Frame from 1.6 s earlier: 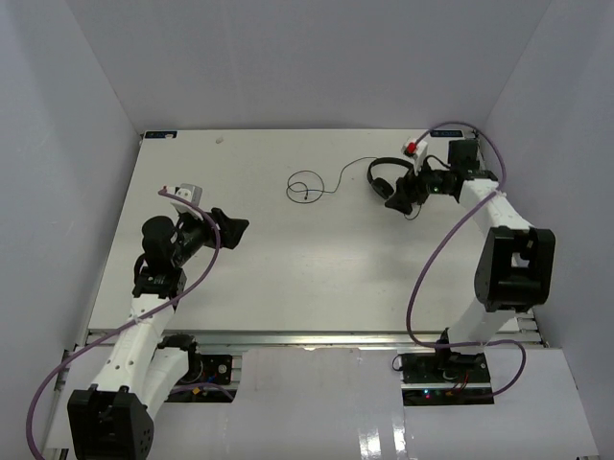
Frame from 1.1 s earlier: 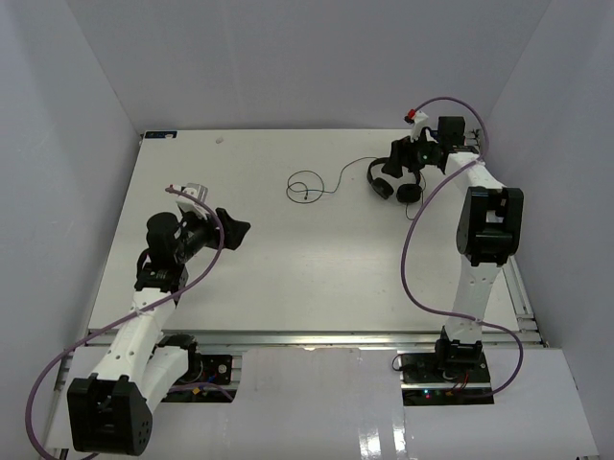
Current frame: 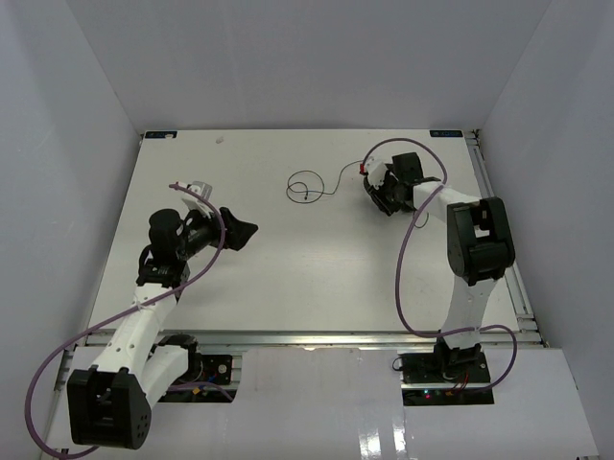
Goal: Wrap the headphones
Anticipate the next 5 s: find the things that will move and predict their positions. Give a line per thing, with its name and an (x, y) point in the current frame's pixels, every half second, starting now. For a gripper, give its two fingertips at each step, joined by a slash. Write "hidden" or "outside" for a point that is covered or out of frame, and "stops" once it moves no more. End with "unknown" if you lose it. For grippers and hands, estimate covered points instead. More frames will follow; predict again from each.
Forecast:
black headphones: (392, 189) (351, 253) (339, 288) (334, 278) (333, 273) (323, 270) (304, 240) (307, 210) (307, 169) (284, 114) (273, 125)
thin black headphone cable: (336, 186) (335, 192) (332, 196) (337, 207) (339, 211) (337, 211) (331, 203) (320, 196) (312, 190) (307, 194) (300, 190)
robot's left gripper: (234, 219)/(256, 226) (264, 238)/(283, 240) (266, 272)/(290, 269) (286, 279)/(310, 279) (306, 258)/(314, 261) (304, 258)/(304, 258) (265, 219)/(266, 219) (270, 199)/(271, 200) (271, 157)/(272, 157) (243, 118)/(244, 118) (239, 134)/(240, 134)
robot's right gripper: (380, 209)/(386, 202) (355, 297)/(352, 287) (355, 314)/(346, 282) (371, 280)/(373, 248) (375, 274)/(380, 243) (377, 272)/(382, 242) (364, 239)/(369, 212) (332, 220)/(331, 192) (315, 245)/(312, 239) (312, 236)/(312, 236) (320, 210)/(320, 209)

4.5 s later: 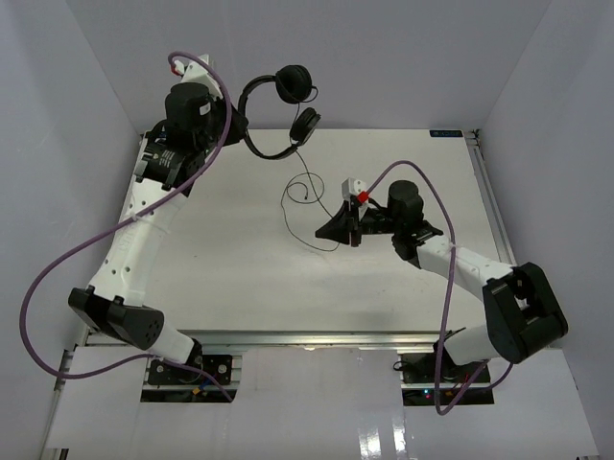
black headphones: (282, 110) (276, 130) (304, 205) (311, 217) (318, 230) (324, 169) (319, 143) (310, 134) (309, 137) (303, 124) (295, 107)
thin black headphone cable: (307, 195) (301, 190) (310, 200) (321, 203) (321, 206) (309, 185) (305, 174) (303, 175) (301, 177) (297, 172) (293, 166)
robot's left gripper: (243, 119)/(244, 119) (238, 129)/(239, 129) (274, 204)/(274, 204) (284, 205)/(285, 206) (293, 219)/(294, 219) (294, 160)/(295, 160) (287, 128)/(288, 128) (273, 127)/(274, 127) (270, 132)/(271, 132) (272, 132)/(273, 132) (269, 114)/(270, 114)
robot's right gripper: (313, 234)/(313, 234) (319, 214)/(319, 213) (340, 167)/(340, 166) (348, 160)/(348, 159) (336, 170)/(337, 170) (311, 193)/(311, 190) (284, 199)/(282, 193) (300, 219)/(303, 202) (313, 209)/(327, 185) (286, 197)/(299, 187) (283, 215)/(284, 211)

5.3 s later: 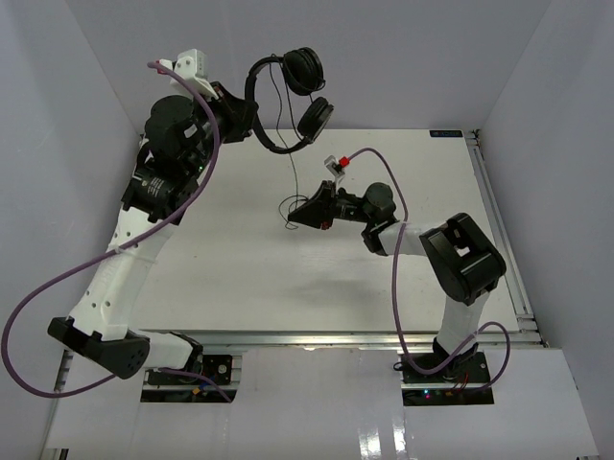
black headphones: (292, 99) (273, 111) (281, 148) (292, 198) (311, 211) (315, 205) (317, 175) (318, 141) (284, 89) (265, 113) (287, 187)
thin black headphone cable: (291, 163) (290, 165) (298, 182) (310, 192) (317, 211) (320, 204) (318, 192) (319, 176) (303, 163) (293, 175) (308, 201)
robot's left gripper: (253, 103)/(254, 103) (231, 118)/(232, 118) (243, 148)/(244, 148) (261, 193)/(261, 193) (286, 198)/(287, 199) (289, 191)/(290, 191) (289, 157)/(290, 158) (289, 137)/(289, 137) (239, 85)/(240, 85) (229, 114)/(230, 114) (253, 190)/(254, 190)
robot's right gripper: (287, 217)/(287, 216) (312, 211)/(312, 211) (318, 214)/(318, 213) (340, 169)/(340, 168) (334, 171)/(334, 171) (344, 171)/(344, 171) (310, 188)/(311, 184) (304, 191)/(303, 181) (303, 223)/(303, 223) (294, 216)/(294, 216) (330, 168)/(330, 167)

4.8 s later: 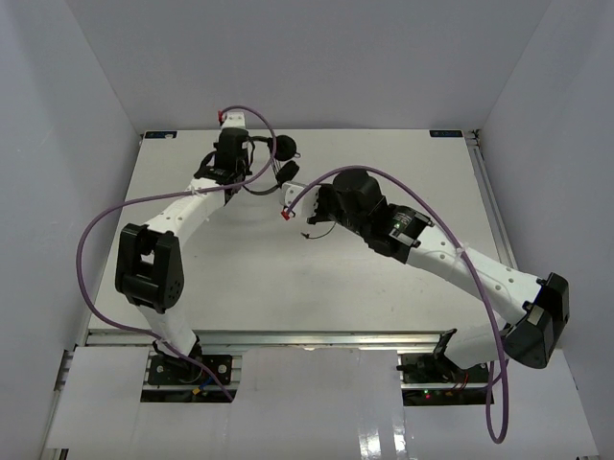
black headphones: (272, 164) (304, 213) (314, 208) (311, 132) (276, 112) (307, 196) (313, 217) (274, 165) (298, 167) (326, 191) (319, 187)
thin black headphone cable: (296, 192) (321, 211) (324, 201) (315, 165) (294, 132) hidden hidden (288, 169) (304, 169) (327, 187) (319, 184)
robot's left gripper: (235, 162)/(235, 162) (272, 207)/(273, 207) (289, 193)/(290, 193) (281, 122)/(282, 122) (241, 120)/(241, 119) (272, 184)/(273, 184) (286, 211)/(287, 212) (243, 177)/(244, 176) (266, 167)/(267, 167) (302, 193)/(303, 193) (308, 216)/(309, 216)
robot's right gripper: (317, 188)/(317, 188) (339, 158)/(339, 157) (339, 165)/(339, 164) (303, 206)/(303, 205) (298, 213)/(298, 213) (318, 201)/(318, 201) (333, 201)/(333, 200) (333, 203)/(333, 202) (305, 223)/(304, 222) (305, 215)/(305, 214) (325, 202)/(324, 201)

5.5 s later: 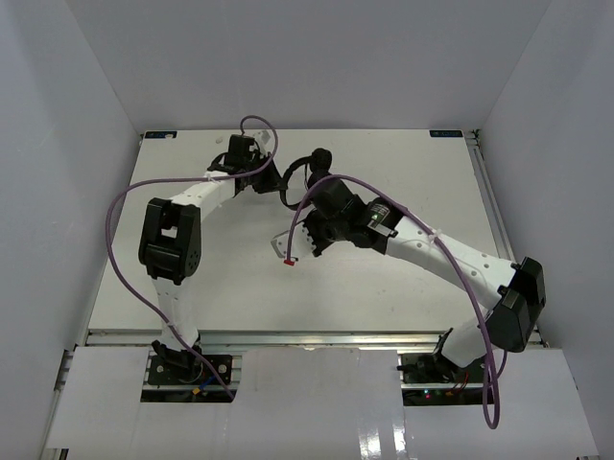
black headphones: (308, 179) (330, 175) (330, 203) (331, 205) (335, 183) (328, 185) (325, 181) (324, 179) (321, 195) (321, 203) (321, 207)
thin black headphone cable: (308, 177) (328, 173) hidden (329, 213) hidden hidden hidden hidden (317, 204) (318, 208) (321, 210)
robot's left gripper: (288, 188)/(288, 188) (311, 183)/(312, 183) (317, 214)/(317, 214) (316, 210)/(316, 210) (321, 184)/(321, 184) (315, 191)/(315, 191) (314, 188)/(315, 188) (314, 189)/(314, 188) (309, 207)/(309, 207) stops
robot's right gripper: (312, 223)/(312, 222) (282, 232)/(282, 231) (290, 213)/(290, 212) (300, 205)/(300, 205) (286, 219)/(286, 219) (291, 221)/(291, 220) (295, 224)/(295, 223) (279, 211)/(279, 210) (283, 186)/(283, 186) (296, 182)/(296, 181) (297, 186)/(297, 186)

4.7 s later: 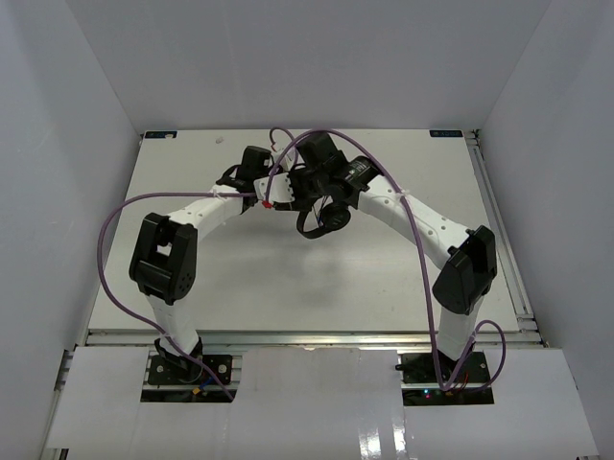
black headphones: (321, 206) (321, 208) (316, 215) (309, 222) (303, 220) stops
thin black headphone cable: (319, 210) (321, 211) (317, 215) (312, 220) (307, 220) (306, 220) (305, 220) (302, 221) stops
robot's left gripper: (311, 209)/(311, 209) (306, 208)/(306, 208) (294, 220)/(294, 220) (282, 224)/(282, 224) (276, 219)/(276, 219) (267, 216)/(278, 217) (258, 214)/(282, 216) (243, 208)/(270, 210) (239, 214)/(268, 216) (245, 208)/(274, 216) (247, 236)/(272, 243)
robot's right gripper: (293, 187)/(293, 186) (301, 184)/(301, 184) (302, 196)/(302, 196) (303, 209)/(303, 208) (297, 207)/(297, 206) (295, 208)/(295, 206) (292, 210)/(291, 205) (279, 207)/(277, 189) (276, 213)/(275, 188) (338, 183)/(356, 163) (402, 193)/(435, 185)

